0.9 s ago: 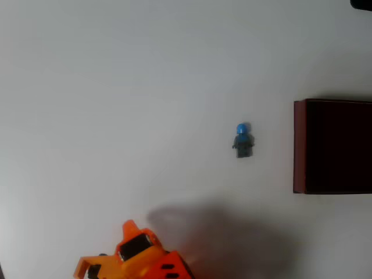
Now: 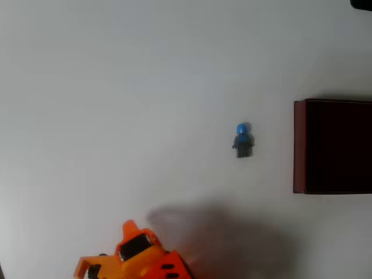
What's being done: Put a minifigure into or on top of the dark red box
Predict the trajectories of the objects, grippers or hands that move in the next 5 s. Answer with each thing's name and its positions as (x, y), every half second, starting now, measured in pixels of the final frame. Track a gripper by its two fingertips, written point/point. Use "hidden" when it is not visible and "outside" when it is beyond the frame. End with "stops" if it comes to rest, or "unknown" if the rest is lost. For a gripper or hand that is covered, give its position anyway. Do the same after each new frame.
blue and black minifigure: (243, 141) (243, 141) (243, 141) (243, 141) (243, 141) hidden hidden hidden hidden (294, 145) hidden
orange robot gripper: (129, 221)/(127, 225) (129, 207)/(124, 215) (128, 192)/(121, 205) (213, 171)/(189, 178) (247, 150)/(223, 155) (250, 147)/(227, 151) (252, 144)/(230, 147) (253, 141)/(237, 144) (249, 138)/(236, 140) (301, 143)/(288, 147) (329, 148)/(312, 154)

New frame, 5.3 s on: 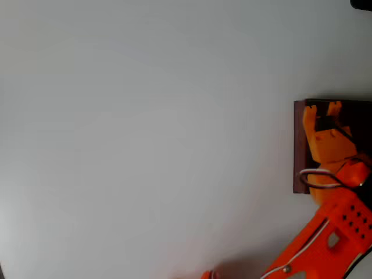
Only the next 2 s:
orange robot gripper: (346, 151)/(327, 158) (224, 192)/(213, 202) (185, 204)/(178, 212) (146, 217)/(143, 222) (123, 224)/(121, 228)

